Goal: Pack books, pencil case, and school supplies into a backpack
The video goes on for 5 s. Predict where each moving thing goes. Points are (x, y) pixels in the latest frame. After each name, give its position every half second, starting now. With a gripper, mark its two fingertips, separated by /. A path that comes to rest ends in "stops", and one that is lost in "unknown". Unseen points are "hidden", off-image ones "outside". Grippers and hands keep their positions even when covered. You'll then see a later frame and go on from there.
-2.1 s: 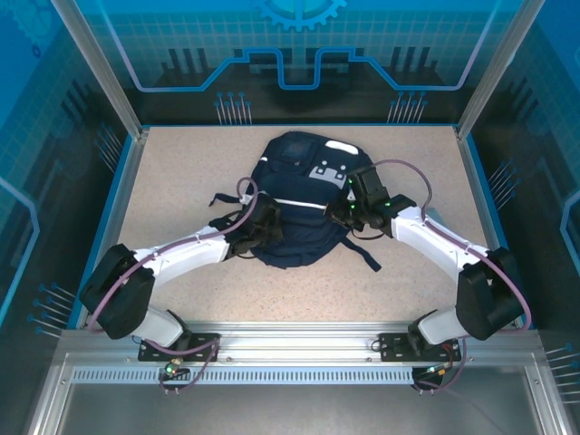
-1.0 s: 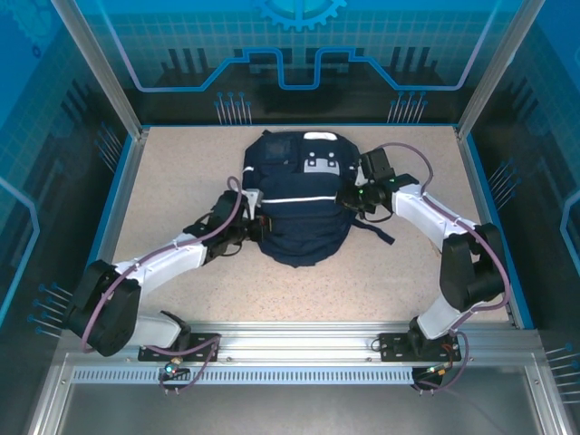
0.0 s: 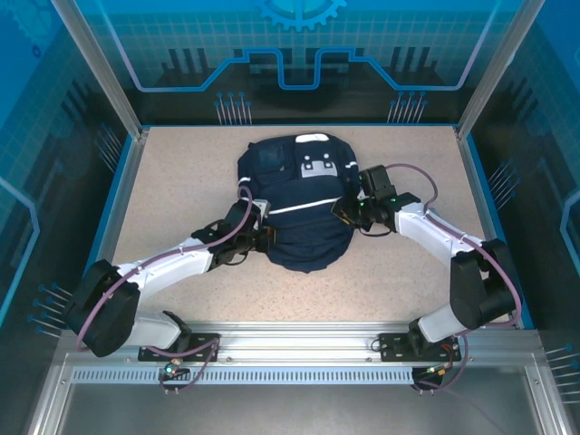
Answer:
light blue and beige pencil case: (439, 229) (439, 229) (439, 229) (438, 229) (432, 229) (424, 229) (413, 224) (402, 216) (393, 213) (386, 216) (376, 218)
left gripper: (274, 239)/(274, 235) (267, 237)/(266, 224) (261, 232)/(258, 214) (259, 227)/(256, 210) (259, 226)/(256, 209) (258, 226)/(256, 209) (275, 230)/(277, 215) (297, 236)/(304, 222) (310, 235)/(321, 223) (308, 225)/(320, 215) (305, 223)/(315, 215)
right gripper: (333, 211)/(335, 207) (339, 205)/(342, 192) (387, 202)/(391, 184) (407, 213)/(411, 195) (409, 219)/(422, 210) (408, 223)/(434, 224) (401, 221)/(422, 220) (392, 218)/(405, 210) (385, 217)/(392, 205) (380, 219)/(387, 208) (373, 222)/(379, 211)

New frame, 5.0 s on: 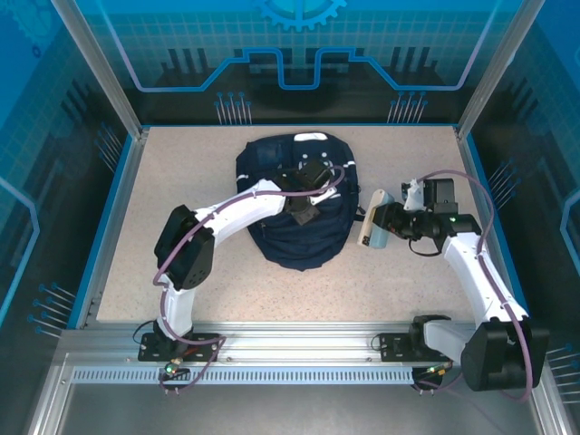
navy blue backpack: (297, 199) (299, 197) (307, 201) (312, 202) (315, 204) (315, 204) (315, 204) (315, 205) (314, 205) (320, 201) (321, 199)
light blue and beige pencil case: (376, 218) (356, 219) (335, 209) (326, 201) (324, 201) (322, 200) (320, 199) hidden hidden hidden hidden
left gripper: (305, 223)/(315, 215) (307, 212)/(313, 208) (315, 209)/(320, 204) (318, 204)/(323, 199) (318, 202)/(324, 198) (319, 201)/(325, 196) (316, 199)/(320, 192) (295, 198)/(294, 182) (278, 217)/(287, 200) (283, 217)/(293, 208) (288, 216)/(295, 208)
right gripper: (373, 222)/(379, 211) (356, 223)/(362, 210) (345, 221)/(338, 202) (338, 214)/(332, 194) (339, 213)/(333, 193) (342, 211)/(334, 192) (346, 213)/(338, 196) (347, 229)/(352, 212) (327, 232)/(332, 215) (341, 219)/(344, 210) (328, 230)/(331, 223)

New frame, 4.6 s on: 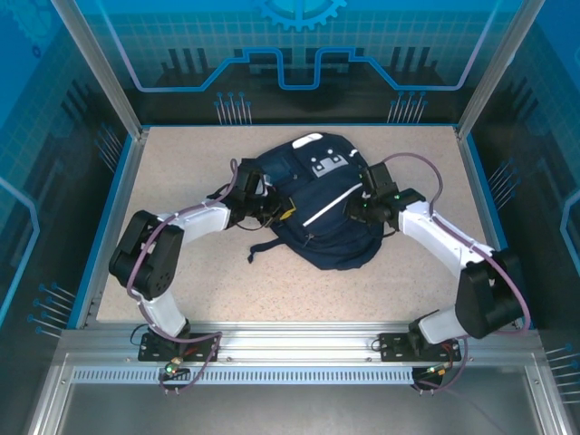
navy blue backpack: (321, 200) (321, 198) (322, 198) (321, 198) (321, 198) (317, 198) (310, 198) (294, 193) stops
left gripper: (285, 217)/(294, 208) (288, 216)/(295, 208) (289, 216)/(295, 208) (289, 216)/(295, 208) (288, 216)/(295, 208) (274, 213)/(284, 201) (250, 208)/(266, 190) (239, 228)/(255, 208) (263, 229)/(275, 209) (268, 225)/(276, 213) (269, 220)/(274, 214)
right gripper: (345, 216)/(348, 208) (323, 234)/(327, 227) (312, 243)/(316, 237) (309, 247)/(312, 242) (305, 250)/(308, 247) (315, 247)/(319, 244) (316, 244)/(320, 241) (275, 232)/(277, 228) (281, 232)/(283, 228) (285, 233)/(287, 229) (312, 232)/(315, 230)

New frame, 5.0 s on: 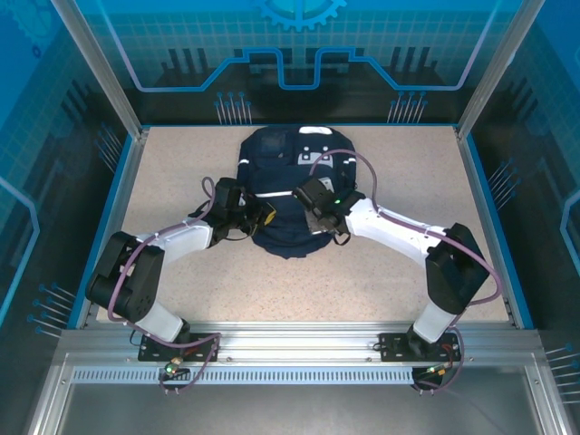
navy blue backpack: (296, 189) (296, 189) (296, 189) (290, 191) (280, 194) stops
left gripper: (269, 220)/(274, 214) (267, 219)/(272, 212) (265, 217)/(270, 211) (255, 218)/(260, 211) (240, 219)/(245, 213) (224, 212)/(236, 198) (204, 206)/(222, 185) (204, 220)/(211, 202) (207, 226)/(207, 210) (213, 221)/(214, 204) (215, 217)/(216, 201)
right gripper: (312, 232)/(315, 230) (318, 229)/(321, 227) (324, 226)/(327, 224) (325, 223)/(328, 221) (318, 217)/(322, 215) (326, 202)/(328, 194) (351, 201)/(351, 183) (370, 223)/(370, 207) (380, 232)/(380, 215) (376, 224)/(376, 205) (374, 224)/(374, 205)

